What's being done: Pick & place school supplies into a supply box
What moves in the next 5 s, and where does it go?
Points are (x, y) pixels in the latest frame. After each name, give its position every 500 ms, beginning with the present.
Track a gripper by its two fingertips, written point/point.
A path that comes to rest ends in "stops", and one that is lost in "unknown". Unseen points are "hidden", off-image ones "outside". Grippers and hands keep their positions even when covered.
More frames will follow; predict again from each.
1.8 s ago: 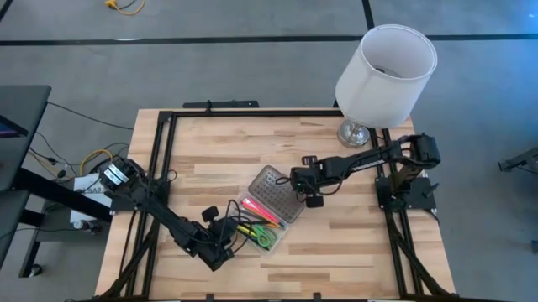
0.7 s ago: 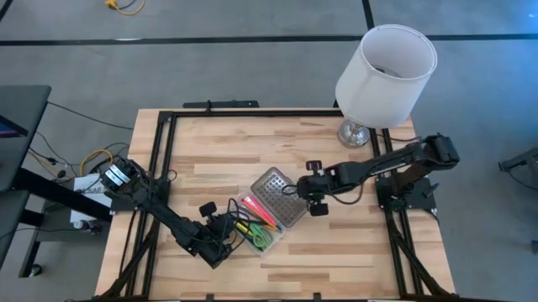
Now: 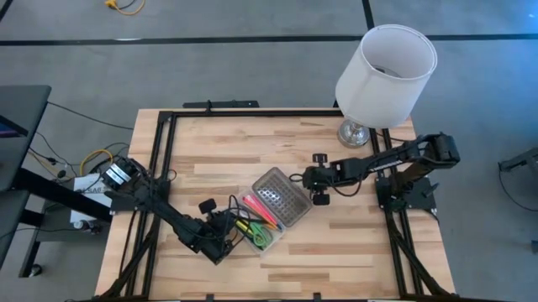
robot's right gripper: (310, 181)/(309, 178) (306, 185)/(305, 181) (302, 187)/(302, 184) (301, 192)/(300, 189) (300, 192)/(299, 189) (298, 193)/(297, 190) (295, 192)/(294, 189) (291, 196)/(290, 192) (289, 197)/(287, 193) (285, 198)/(284, 194) (305, 192)/(304, 188)

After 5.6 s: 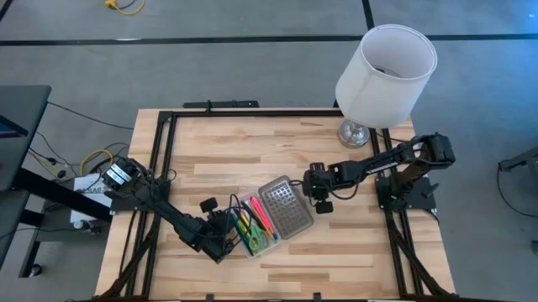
translucent plastic supply box: (271, 216) (271, 217) (271, 219) (271, 220) (266, 221) (259, 223) (257, 226) (254, 228) (253, 229) (255, 229) (260, 225)
robot's left gripper: (229, 217)/(231, 221) (231, 221)/(233, 225) (231, 221)/(233, 225) (231, 221)/(233, 225) (231, 221)/(233, 225) (232, 220)/(233, 224) (233, 221)/(234, 225) (217, 220)/(219, 224) (215, 227)/(217, 231) (230, 230)/(231, 234) (238, 220)/(239, 224)
robot's right gripper: (310, 193)/(310, 190) (303, 200)/(302, 197) (297, 203)/(296, 200) (295, 205)/(294, 202) (288, 208)/(287, 204) (279, 216)/(278, 213) (271, 221)/(270, 218) (265, 222)/(263, 218) (258, 227)/(257, 223) (253, 232)/(252, 229) (255, 227)/(254, 224)

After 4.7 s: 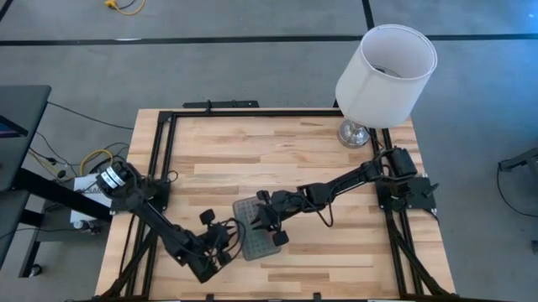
translucent plastic supply box: (256, 228) (262, 222) (263, 217) (261, 214) (262, 213) (266, 211) (270, 212) (274, 213) (272, 208) (270, 202) (271, 200)
robot's left gripper: (234, 228)/(236, 232) (239, 215)/(241, 219) (240, 215)/(242, 219) (240, 213)/(242, 217) (238, 212)/(240, 216) (242, 211)/(244, 215) (247, 211)/(248, 215) (251, 215)/(252, 219) (252, 215)/(253, 219) (253, 204)/(254, 208) (251, 201)/(253, 205)
robot's right gripper: (253, 230)/(251, 226) (256, 226)/(255, 222) (257, 220)/(257, 217) (257, 217)/(257, 213) (259, 214)/(258, 211) (276, 216)/(276, 212) (285, 216)/(285, 212) (296, 217)/(296, 213) (290, 215)/(290, 211) (288, 205)/(289, 202) (287, 205)/(288, 202)

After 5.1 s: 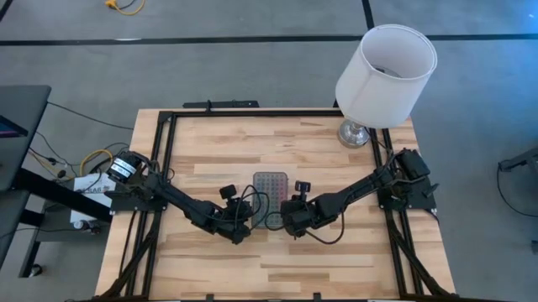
robot's left gripper: (251, 201)/(253, 205) (252, 203)/(253, 207) (252, 203)/(253, 207) (251, 202)/(253, 206) (252, 200)/(253, 204) (247, 198)/(248, 203) (222, 175)/(223, 181) (213, 168)/(215, 174) (219, 163)/(220, 168) (222, 160)/(222, 165) (219, 166)/(219, 170)
robot's right gripper: (288, 205)/(288, 202) (289, 204)/(289, 200) (289, 203)/(289, 200) (290, 205)/(291, 201) (293, 200)/(294, 196) (298, 193)/(299, 189) (329, 193)/(329, 188) (348, 192)/(348, 188) (357, 200)/(355, 196) (348, 190)/(347, 186) (341, 189)/(340, 185)

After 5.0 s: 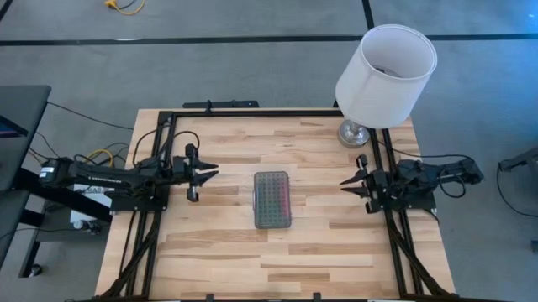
robot's left gripper: (219, 166)/(219, 170) (217, 167)/(218, 172) (207, 166)/(208, 171) (209, 171)/(209, 175) stops

